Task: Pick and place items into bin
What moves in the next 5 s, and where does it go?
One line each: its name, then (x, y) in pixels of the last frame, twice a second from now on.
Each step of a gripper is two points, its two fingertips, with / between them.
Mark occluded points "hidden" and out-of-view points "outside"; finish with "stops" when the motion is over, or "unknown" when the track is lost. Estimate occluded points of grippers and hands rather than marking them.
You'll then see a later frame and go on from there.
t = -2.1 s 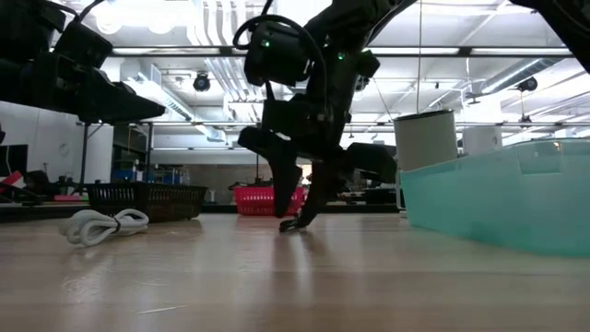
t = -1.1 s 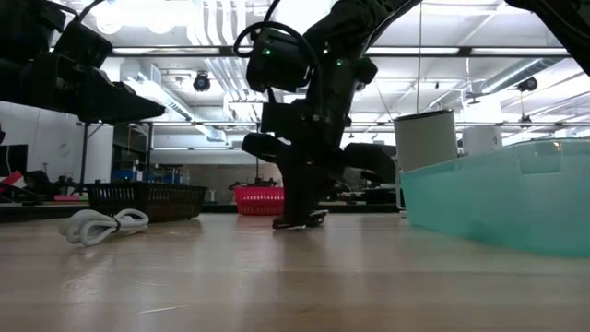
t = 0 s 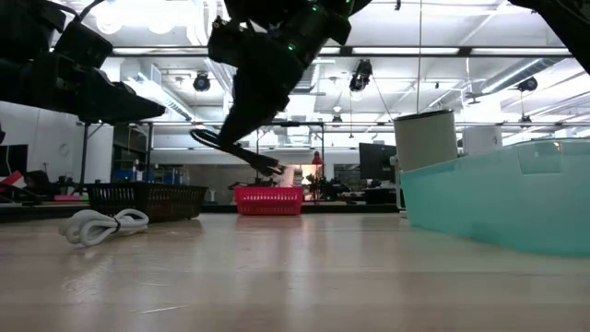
black bundled cable: (237, 152) (220, 119) (221, 113) (243, 100) (289, 88) (335, 84) (379, 92) (415, 114) (447, 142) (479, 170) hidden
robot's right gripper: (221, 145)/(221, 145) (197, 99)/(198, 99) (199, 105)/(200, 105) (223, 82)/(223, 82) (269, 64)/(269, 65) (314, 62)/(314, 63) (363, 82)/(362, 82) (397, 100)/(396, 100) (440, 140)/(440, 140) (464, 161)/(464, 161) (476, 187)/(475, 187)

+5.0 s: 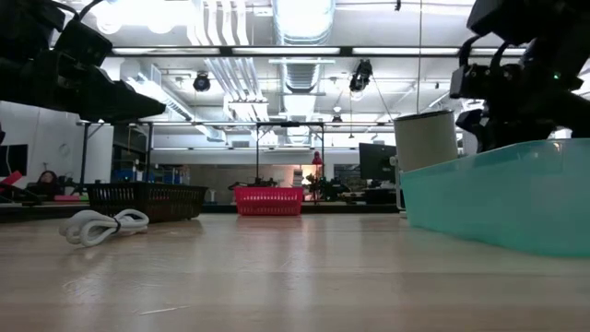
robot's left gripper: (163, 115)/(156, 114) (163, 115)/(156, 114) (163, 115)/(156, 114) (163, 115)/(156, 114) (163, 115)/(156, 114) (163, 115)/(156, 114) (163, 115)/(156, 114) (163, 115)/(156, 114) (163, 115)/(156, 114) (163, 105)/(153, 96) (168, 95)/(158, 73)
robot's right gripper: (476, 187)/(475, 187) (474, 196)/(474, 195) (471, 211)/(471, 210) (472, 212)/(471, 212) (473, 214)/(468, 210) (448, 188)/(441, 186) (369, 71)/(361, 82) (374, 41)/(366, 53) (378, 58)/(369, 63) (381, 81)/(371, 77) (373, 100)/(371, 92)

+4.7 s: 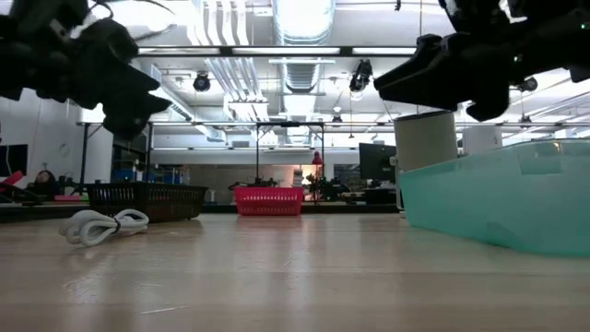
dark green bundled cable: hidden hidden hidden hidden hidden hidden hidden (58, 95) (127, 46) (188, 44) (250, 41)
robot's left gripper: (166, 99)/(156, 85) (163, 99)/(157, 71) (2, 120)/outside outside outside outside outside (82, 56)/(81, 55) (167, 4)/(166, 3) (224, 6)/(224, 6) (253, 22)/(253, 21)
robot's right gripper: (376, 95)/(371, 88) (375, 105)/(372, 95) (378, 109)/(375, 101) (378, 110)/(376, 102) (378, 108)/(375, 102) (378, 108)/(375, 101) (378, 108)/(375, 101) (380, 112)/(376, 106) (383, 103)/(376, 104) (378, 85)/(373, 93) (311, 48)/(313, 51)

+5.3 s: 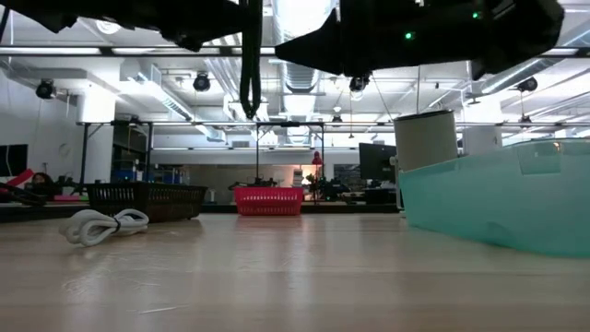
dark green bundled cable: (252, 41) (261, 24) (272, 25) (273, 21) (277, 24) (292, 35) (341, 49) (393, 74) (433, 109) (457, 114) (487, 122)
robot's left gripper: (255, 22)/(255, 22) outside outside outside outside outside (213, 13)/(202, 6) (210, 23)/(199, 14) (208, 29)/(197, 19) (207, 34)/(196, 26) (208, 38)/(196, 29)
robot's right gripper: (274, 53)/(282, 55) (268, 43)/(273, 49) (265, 43)/(270, 47) (266, 46)/(268, 48) (268, 55)/(268, 55) (283, 68)/(283, 68) (350, 72)/(350, 73) (416, 99)/(416, 100) (464, 137)/(464, 138) (479, 134)/(479, 135) (523, 135)/(524, 136)

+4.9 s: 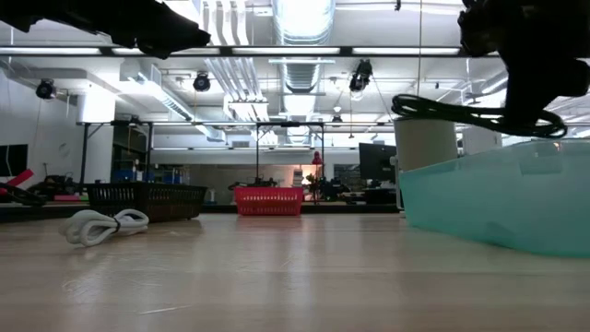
dark green bundled cable: (479, 116) (516, 148) (527, 162) (527, 160) (538, 162) (548, 152) (557, 142) (567, 132) (553, 168) (551, 232) (551, 232)
robot's left gripper: (208, 36)/(196, 27) (209, 43)/(197, 35) (209, 43)/(197, 35) (209, 43)/(197, 35) (208, 44)/(197, 36) (208, 45)/(197, 37) (208, 45)/(197, 37) (208, 44)/(197, 36) (209, 41)/(198, 33) (209, 41)/(198, 33) (206, 53)/(195, 43)
robot's right gripper: (509, 130)/(510, 130) (565, 155)/(566, 155) (588, 164)/(588, 165) outside outside outside outside outside outside outside (571, 138)/(558, 147)

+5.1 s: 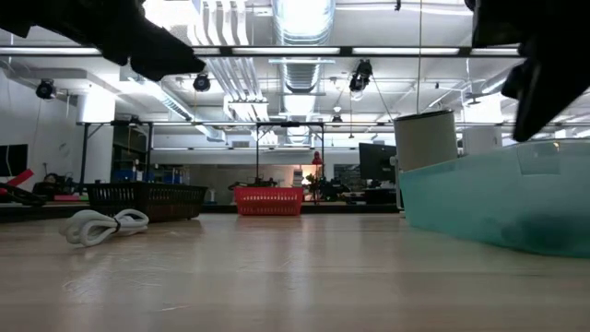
white bundled cable: (104, 227) (104, 227) (104, 227) (104, 227) (103, 227) (104, 224) (143, 195) (203, 127) (263, 58) (315, 3) (330, 0)
robot's left gripper: (203, 62)/(192, 51) (179, 105)/(173, 85) (166, 164)/(175, 145) (165, 174)/(179, 159) (126, 204)/(139, 199) (114, 235)/(126, 232) (166, 199)/(168, 197) (274, 59)/(275, 56) outside outside outside
robot's right gripper: (532, 138)/(525, 144) (506, 136)/(500, 139) (508, 137)/(499, 138) (537, 142)/(526, 144) (550, 165)/(537, 165) (555, 166)/(541, 167) (544, 164)/(534, 165) (456, 101)/(449, 105) (391, 21)/(380, 38) outside/(350, 11) outside/(341, 2)

